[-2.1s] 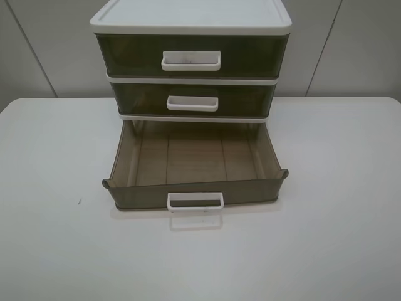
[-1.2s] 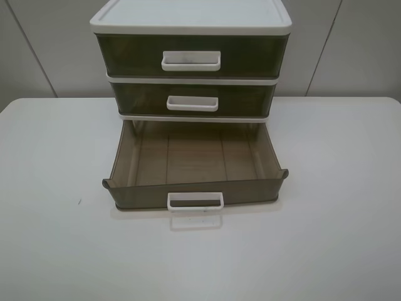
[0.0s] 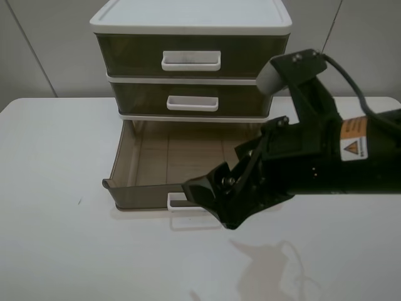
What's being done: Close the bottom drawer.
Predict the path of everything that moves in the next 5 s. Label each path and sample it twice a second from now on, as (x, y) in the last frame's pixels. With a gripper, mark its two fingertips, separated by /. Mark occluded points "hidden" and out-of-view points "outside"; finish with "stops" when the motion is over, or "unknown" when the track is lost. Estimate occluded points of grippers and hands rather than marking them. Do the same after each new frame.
translucent olive drawer with white handle: (195, 163) (195, 163) (195, 163) (195, 163) (195, 163) (195, 163) (196, 158) (193, 152) stops
black robot gripper: (183, 186)/(236, 149) (190, 214)/(220, 188) (196, 188)/(204, 183) (190, 175)/(194, 172) (196, 178)/(200, 176) (193, 178)/(197, 175) (192, 171)/(195, 168) (192, 158)/(195, 156) (186, 158)/(190, 156) (179, 165)/(183, 162) (175, 174)/(179, 172)

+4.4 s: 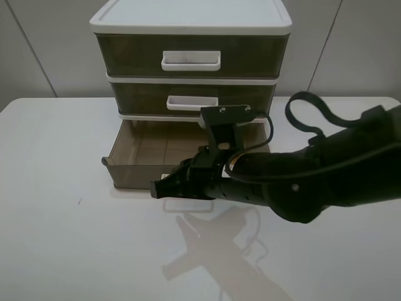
translucent olive drawer with white handle: (192, 150) (192, 150) (192, 150) (192, 144) (193, 138) (193, 133) (193, 129) (194, 125) (194, 122) stops
black robot gripper: (180, 164)/(184, 161) (175, 173)/(179, 171) (178, 174)/(182, 172) (179, 165)/(183, 163) (180, 157)/(183, 155) (180, 148)/(184, 146) (180, 142)/(184, 140) (182, 137)/(186, 135) (184, 134)/(188, 132) (187, 133)/(190, 130) (210, 132)/(214, 128)

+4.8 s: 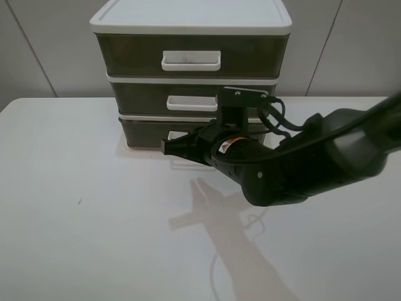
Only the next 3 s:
black robot gripper: (190, 132)/(194, 129) (253, 133)/(256, 125) outside outside outside outside outside

